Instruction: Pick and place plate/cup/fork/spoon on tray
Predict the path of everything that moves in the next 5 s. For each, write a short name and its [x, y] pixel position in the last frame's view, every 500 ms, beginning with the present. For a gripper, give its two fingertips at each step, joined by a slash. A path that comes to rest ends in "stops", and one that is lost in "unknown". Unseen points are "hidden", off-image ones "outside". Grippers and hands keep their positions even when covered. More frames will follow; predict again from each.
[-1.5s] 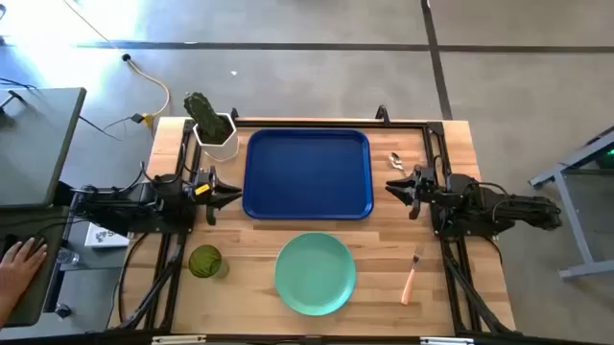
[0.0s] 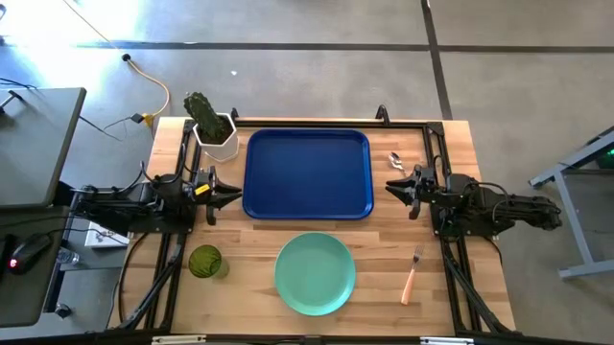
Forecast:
robot's left gripper: [242, 192]/[243, 195] [242, 192]/[243, 195] [242, 192]/[243, 195] [242, 192]/[243, 195] [242, 192]/[243, 195] [242, 190]/[242, 193] [242, 188]/[242, 191] [239, 193]/[238, 196] [226, 177]/[225, 186] [227, 183]/[226, 192] [226, 210]/[224, 218]

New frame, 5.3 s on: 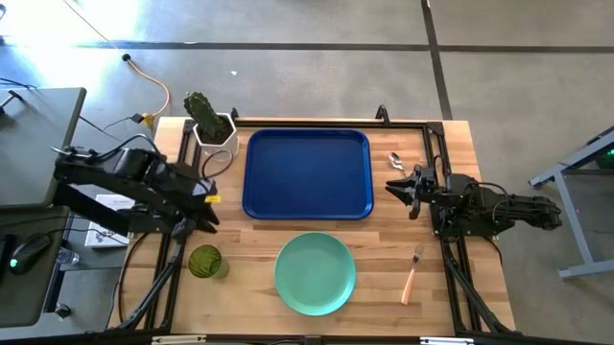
green textured cup: [208, 263] [208, 263] [208, 263] [208, 263] [215, 260] [219, 257] [231, 248] [251, 211] [272, 146] [272, 119] [266, 123]
robot's left gripper: [219, 226]/[216, 233] [207, 239]/[205, 247] [207, 243]/[206, 251] [211, 243]/[211, 251] [214, 245]/[214, 245] [217, 241]/[217, 242] [224, 233]/[224, 233] [244, 204]/[244, 204] [257, 132]/[257, 132] [255, 111]/[255, 111] [250, 112]/[250, 112]

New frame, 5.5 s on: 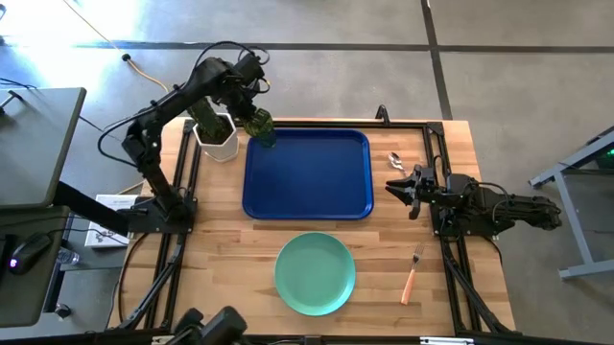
robot's left gripper: [249, 120]/[249, 120] [253, 127]/[253, 127] [253, 128]/[253, 128] [254, 129]/[254, 129] [254, 128]/[255, 129] [252, 128]/[256, 130] [249, 121]/[253, 123] [251, 114]/[255, 116] [277, 125]/[281, 127] [287, 157]/[290, 161] [287, 176]/[290, 180]

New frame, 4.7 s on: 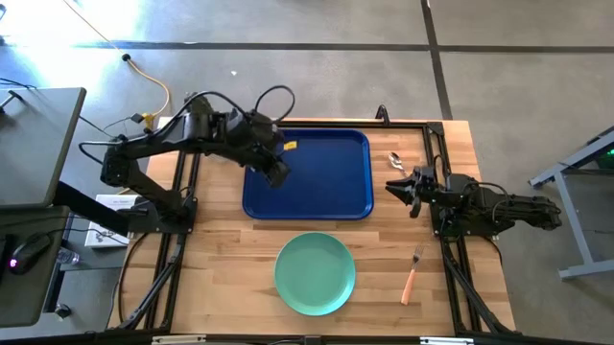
robot's left gripper: [287, 167]/[290, 170] [286, 185]/[289, 189] [286, 186]/[289, 193] [276, 174]/[279, 181] [270, 170]/[273, 177] [261, 178]/[263, 185] [260, 183]/[262, 191] stops
robot's right gripper: [386, 187]/[386, 184] [389, 181]/[389, 178] [409, 173]/[404, 169] [393, 174]/[391, 169] [360, 196]/[361, 191] [345, 225]/[348, 221] [349, 233]/[354, 229] [340, 243]/[346, 238] [338, 247]/[343, 242] [340, 245]/[340, 245] [338, 246]/[338, 246]

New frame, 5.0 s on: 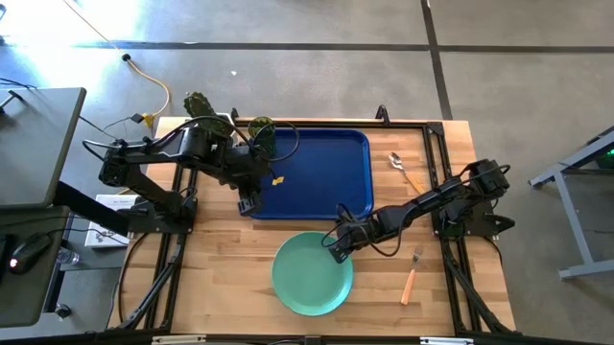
teal round plate: [312, 273] [303, 260] [302, 224] [309, 196] [313, 182] [315, 170] [309, 177] stops
robot's left gripper: [260, 183]/[262, 191] [260, 183]/[262, 191] [260, 179]/[263, 187] [263, 167]/[266, 175] [262, 152]/[266, 159] [259, 143]/[264, 149] [257, 138]/[262, 144] stops
robot's right gripper: [337, 246]/[337, 246] [330, 234]/[330, 234] [330, 199]/[330, 199] [336, 174]/[336, 174] [342, 140]/[342, 140] [341, 150]/[341, 150] [335, 159]/[335, 159] [333, 159]/[333, 159] [335, 163]/[335, 163] stops

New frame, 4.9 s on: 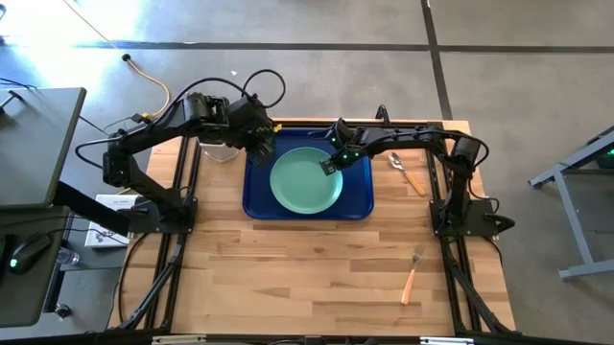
robot's left gripper: [257, 137]/[262, 143] [257, 137]/[262, 143] [259, 137]/[264, 142] [259, 137]/[264, 142] [258, 136]/[263, 141] [257, 134]/[263, 139] [254, 127]/[259, 132] stops
robot's right gripper: [335, 167]/[335, 167] [334, 169]/[338, 168] [334, 167]/[339, 165] [335, 158]/[339, 155] [347, 146]/[351, 141] [379, 161]/[383, 156] [397, 167]/[402, 163] [406, 176]/[411, 172] [406, 175]/[411, 172] [408, 179]/[413, 176] [408, 183]/[413, 179]

